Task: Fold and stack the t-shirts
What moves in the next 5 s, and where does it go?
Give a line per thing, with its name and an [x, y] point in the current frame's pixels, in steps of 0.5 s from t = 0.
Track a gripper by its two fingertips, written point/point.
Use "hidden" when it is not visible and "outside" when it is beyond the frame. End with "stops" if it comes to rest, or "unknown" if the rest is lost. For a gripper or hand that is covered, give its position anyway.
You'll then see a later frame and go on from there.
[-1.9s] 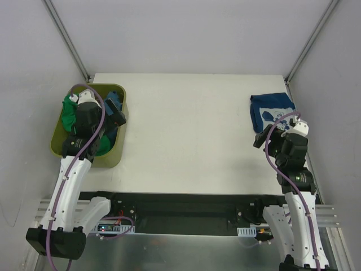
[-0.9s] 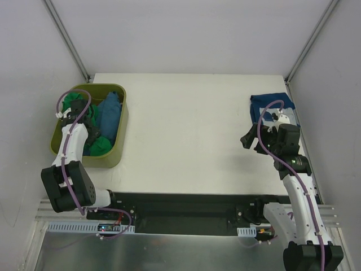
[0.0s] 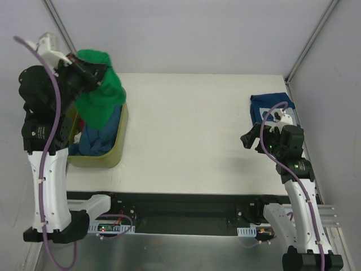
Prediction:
green t-shirt: [98, 91] [209, 102] [212, 123] [213, 137] [213, 137] [213, 137] [213, 137] [212, 136] [206, 128] [198, 138] [203, 141]
robot's left gripper: [105, 65]/[106, 65] [189, 87]/[196, 90] [156, 130]/[175, 133] [154, 133]/[170, 130] [170, 116]/[182, 113] [180, 117]/[181, 117] [176, 117]/[176, 116] [174, 116]/[175, 116] [160, 100]/[161, 100] [118, 101]/[118, 101] [128, 76]/[129, 76]
robot's right gripper: [242, 137]/[259, 140] [247, 137]/[266, 140] [249, 142]/[267, 149] [250, 150]/[268, 160] [251, 146]/[268, 157] [250, 146]/[267, 156] [250, 140]/[266, 151] [248, 138]/[248, 139] [252, 114]/[252, 114] [279, 111]/[279, 111] [277, 87]/[277, 87]

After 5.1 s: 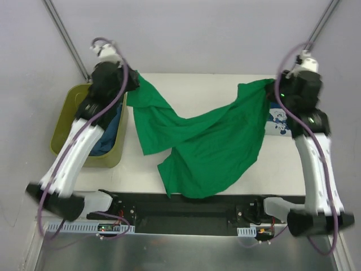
green t-shirt: [204, 140] [195, 139] [195, 139] [195, 139] [196, 139] [196, 139] [196, 140] [197, 132] [203, 121] [232, 146] [209, 141]
robot's left gripper: [133, 73]/[136, 73] [142, 101]/[160, 97] [140, 136]/[158, 130] [150, 138]/[157, 136] [154, 136]/[154, 136] [154, 125]/[154, 125] [153, 121]/[153, 121] [144, 106]/[144, 106] [103, 101]/[104, 101] [93, 106]/[93, 106] [138, 97]/[157, 92]
robot's right gripper: [268, 86]/[268, 86] [241, 101]/[259, 107] [233, 116]/[250, 120] [230, 117]/[247, 121] [227, 104]/[244, 107] [228, 113]/[243, 115] [230, 116]/[230, 116] [240, 85]/[240, 85] [297, 74]/[297, 74] [340, 82]/[340, 82] [233, 84]/[248, 83]

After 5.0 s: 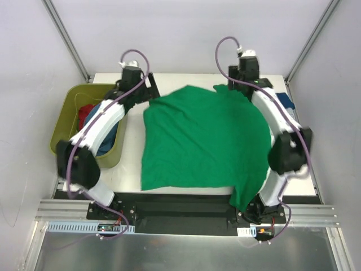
green t-shirt: [209, 141] [221, 141] [222, 141] [222, 141] [213, 132] [204, 125] [203, 125] [203, 125] [203, 125] [202, 123] [206, 119]
robot's left gripper: [138, 97]/[157, 92] [137, 96]/[156, 90] [144, 123]/[163, 119] [158, 135]/[176, 131] [164, 126]/[180, 121] [153, 120]/[169, 113] [148, 135]/[166, 130] [138, 155]/[150, 151] [143, 152]/[144, 151] [143, 152]/[143, 152] [143, 116]/[144, 116]
robot's right gripper: [233, 84]/[248, 83] [232, 91]/[253, 91] [217, 133]/[237, 133] [215, 143]/[233, 144] [208, 131]/[225, 131] [196, 122]/[212, 121] [216, 140]/[235, 140] [223, 160]/[243, 162] [226, 169]/[246, 171] [227, 175]/[236, 176] [250, 133]/[250, 133]

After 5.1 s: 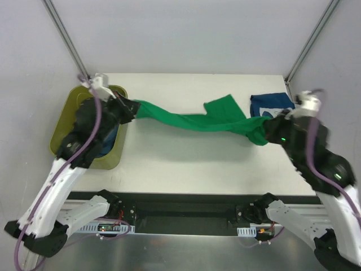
green t-shirt: [210, 117] [225, 130] [201, 156] [206, 149] [206, 152] [206, 158] [206, 159] [206, 159] [203, 149] [201, 140] [201, 140]
robot's left gripper: [138, 103]/[139, 103] [96, 78]/[96, 78] [141, 67]/[142, 67] [154, 109]/[154, 109] [151, 111]/[152, 111] [147, 126]/[148, 126] [143, 135]/[160, 128] [155, 135]/[171, 129] [148, 123]/[164, 116] [147, 117]/[163, 111] [140, 138]/[159, 133]
robot's right gripper: [266, 121]/[266, 121] outside [275, 67]/[275, 67] [235, 100]/[235, 100] [238, 114]/[238, 114] [248, 143]/[249, 143] [239, 152]/[259, 154] [232, 139]/[251, 142] [230, 126]/[247, 129] [227, 120]/[243, 122] [225, 136]/[244, 136]

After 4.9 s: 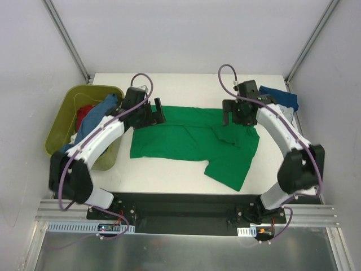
green t-shirt: [201, 140] [201, 140] [201, 140] [201, 140] [200, 138] [199, 131] [197, 125] [197, 125] [196, 125] [185, 135] [185, 142]
robot's left gripper: [146, 124]/[164, 120] [131, 163]/[143, 157] [138, 154]/[141, 152] [140, 153]/[140, 153] [140, 153]/[140, 152] [144, 131]/[144, 131] [142, 116]/[149, 113] [149, 114]/[166, 107] [151, 132]/[168, 126] [153, 161]/[170, 154] [203, 180]/[222, 182]
robot's right gripper: [225, 125]/[243, 125] [226, 159]/[246, 160] [224, 172]/[243, 171] [223, 184]/[239, 181] [233, 179]/[233, 179] [236, 141]/[236, 141] [227, 113]/[236, 112] [225, 128]/[243, 127] [219, 131]/[236, 135] [206, 111]/[220, 115] [178, 96]/[191, 101]

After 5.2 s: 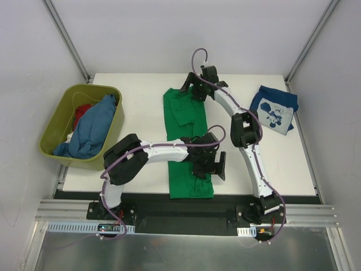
green t-shirt: [188, 143] [189, 142] [189, 142] [191, 135] [191, 135] [191, 135] [190, 135] [190, 135] [190, 127] [191, 121] [191, 119]
robot's left gripper: [205, 178]/[224, 179] [202, 176]/[220, 180] [166, 176]/[185, 177] [156, 176]/[175, 174] [160, 185]/[176, 181] [172, 186]/[176, 185] [174, 185]/[175, 185] [173, 189]/[174, 189] [180, 151]/[180, 151] [177, 128]/[178, 128] [171, 130]/[184, 123]
robot's right gripper: [181, 92]/[193, 98] [192, 75]/[205, 81] [187, 118]/[204, 119] [186, 114]/[202, 116] [196, 127]/[214, 127] [211, 180]/[226, 180] [213, 185]/[214, 185] [214, 190]/[214, 190] [210, 149]/[210, 149] [209, 124]/[209, 124] [199, 121]/[215, 122]

